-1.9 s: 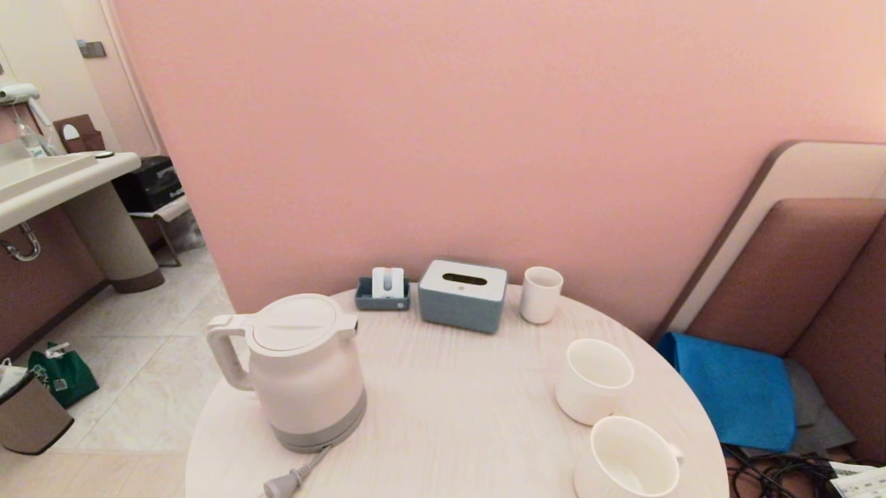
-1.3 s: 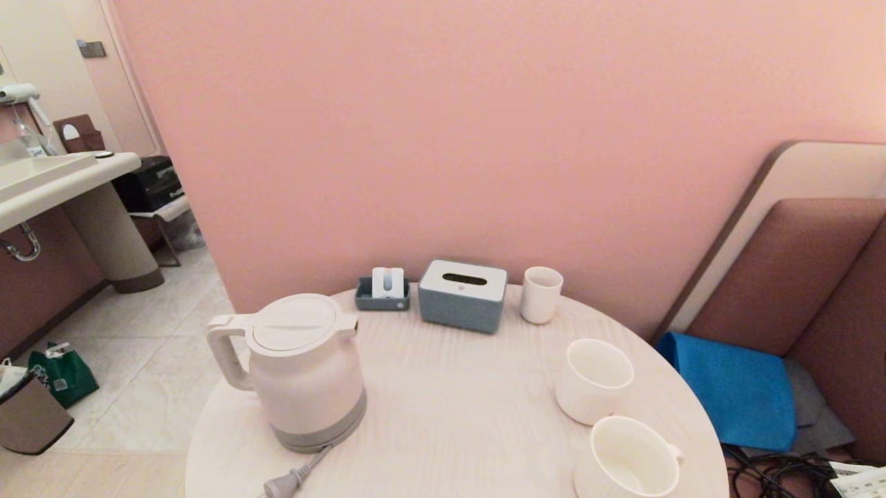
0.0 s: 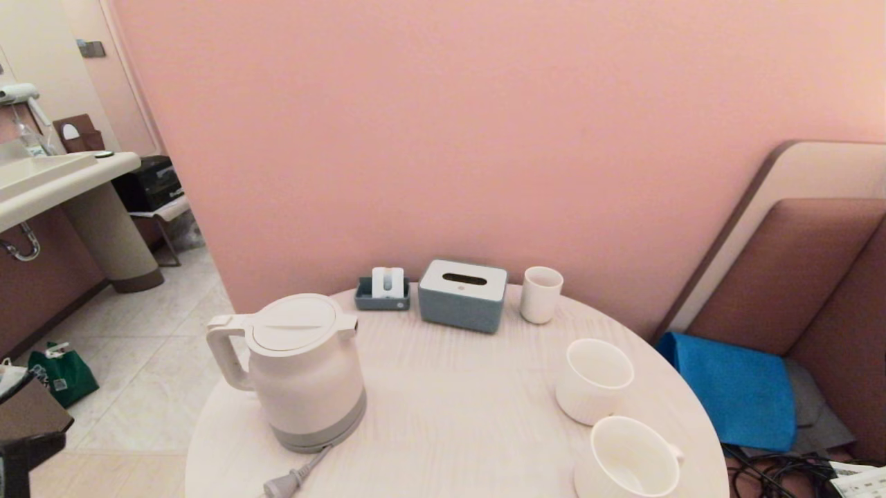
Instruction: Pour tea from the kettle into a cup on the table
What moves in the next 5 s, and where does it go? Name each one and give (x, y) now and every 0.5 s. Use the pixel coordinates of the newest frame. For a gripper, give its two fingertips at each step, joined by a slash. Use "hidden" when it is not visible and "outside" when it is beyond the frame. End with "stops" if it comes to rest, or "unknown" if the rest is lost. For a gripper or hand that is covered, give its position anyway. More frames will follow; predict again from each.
robot's left gripper: (67, 420)/(71, 419) (155, 434)/(158, 434) (192, 385)/(195, 385) (196, 382)/(217, 380) (182, 377)/(235, 372) (186, 357)/(248, 353) (193, 351)/(256, 348) (204, 337)/(265, 334) (203, 340)/(264, 337) (203, 327)/(264, 324) (206, 330)/(267, 327)

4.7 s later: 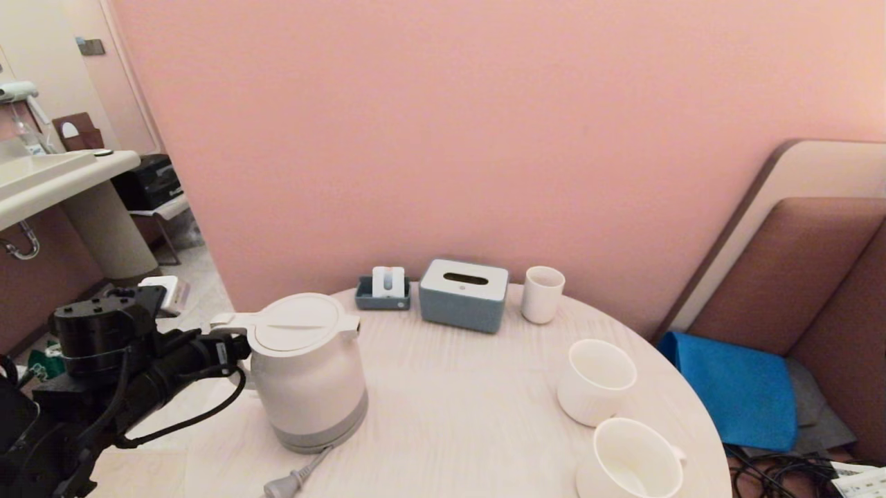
white electric kettle: (300, 371) (300, 371) (300, 371) (300, 366) (299, 342) (308, 322) (361, 295) (423, 279) (482, 271) (504, 278) (512, 289)
robot's left gripper: (205, 327)/(266, 324) (216, 332)/(258, 330) (230, 330)/(242, 329) (230, 321)/(241, 321) (226, 289)/(238, 288) (241, 274)/(253, 274) (287, 229)/(300, 230) (361, 206)/(375, 210) (428, 186)/(441, 191) (456, 201)/(468, 206) (469, 215)/(480, 221)

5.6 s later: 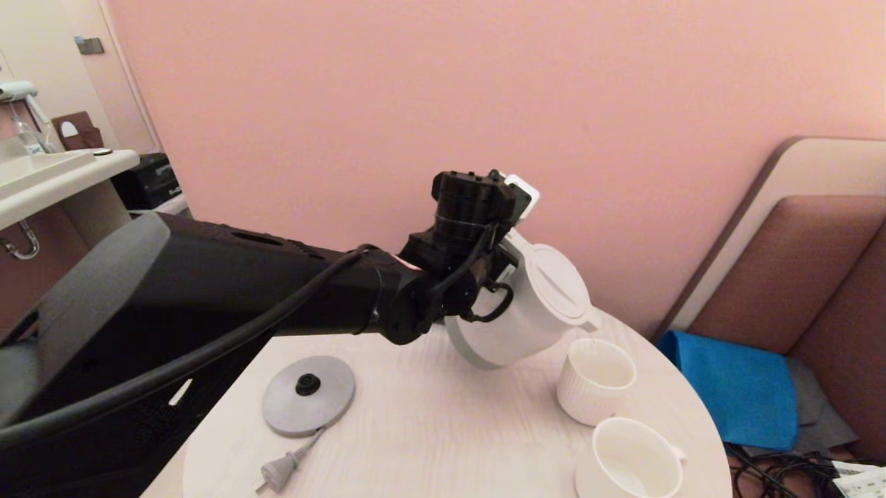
white electric kettle: (521, 304) (527, 317) (526, 317) (526, 309) (530, 309) (534, 310) (536, 312) (537, 316) stops
robot's left gripper: (485, 221)/(495, 229) (492, 230)/(501, 238) (494, 234)/(503, 242) (495, 225)/(505, 233) (499, 225)/(509, 233) (505, 221)/(515, 229) (508, 223)/(518, 232) stops

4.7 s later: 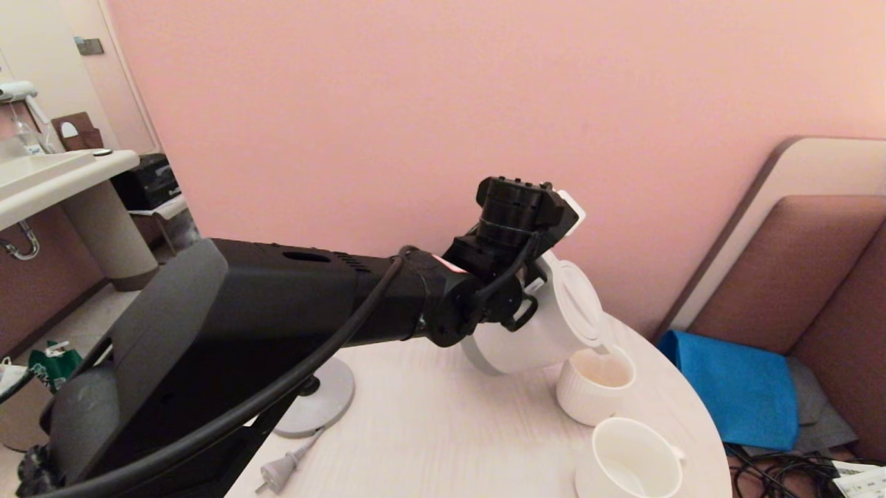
white electric kettle: (536, 317) (537, 321) (536, 322) (536, 321) (534, 318) (519, 327) (514, 330) (509, 333) (507, 337) (515, 344) (522, 352)
robot's left gripper: (510, 227)/(519, 236) (513, 230)/(522, 239) (513, 231)/(522, 240) (513, 229)/(521, 239) (506, 228)/(516, 237) (487, 240)/(497, 248) (470, 252)/(482, 259) (459, 245)/(471, 253) (470, 237)/(482, 246) (483, 242)/(494, 252) (493, 245)/(504, 256)

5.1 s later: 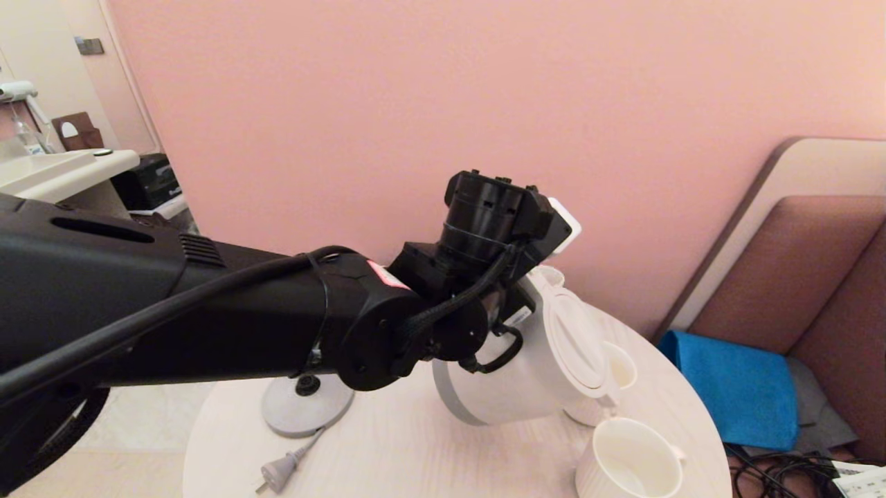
white electric kettle: (523, 354) (526, 362) (529, 370) (533, 376) (534, 378) (536, 373) (540, 378) (543, 383) stops
robot's left gripper: (497, 248)/(508, 259) (506, 256)/(517, 268) (512, 259)/(522, 271) (518, 264)/(527, 277) (520, 270)/(528, 283) (529, 261)/(537, 274) (534, 268)/(542, 281) (536, 270)/(544, 284) stops

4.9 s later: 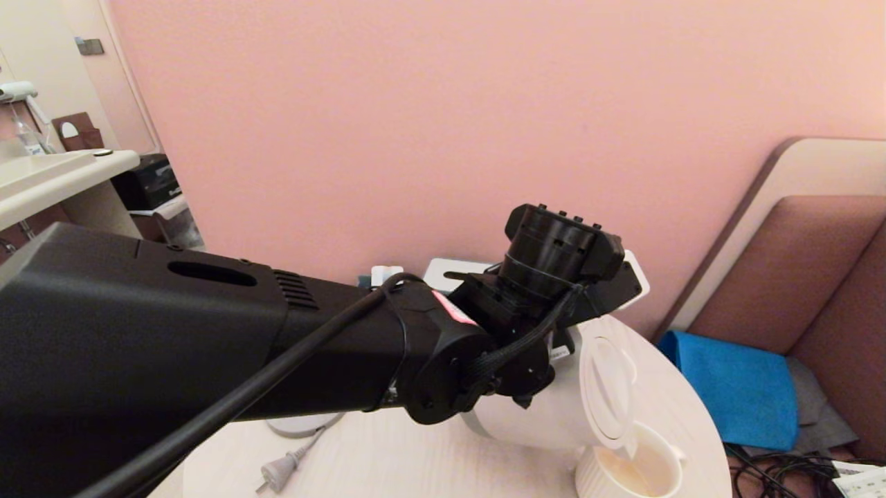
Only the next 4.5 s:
white electric kettle: (548, 387) (548, 387) (550, 385) (550, 387) (550, 389) (549, 391) (511, 369) (468, 314) (403, 293) (335, 308)
robot's left gripper: (541, 272)/(548, 286) (541, 272)/(549, 285) (541, 269)/(548, 283) (538, 269)/(547, 282) (530, 272)/(540, 285) (521, 276)/(532, 288) (475, 269)/(486, 279) (413, 233)/(426, 238) (330, 224)/(344, 225) (253, 248)/(267, 248)

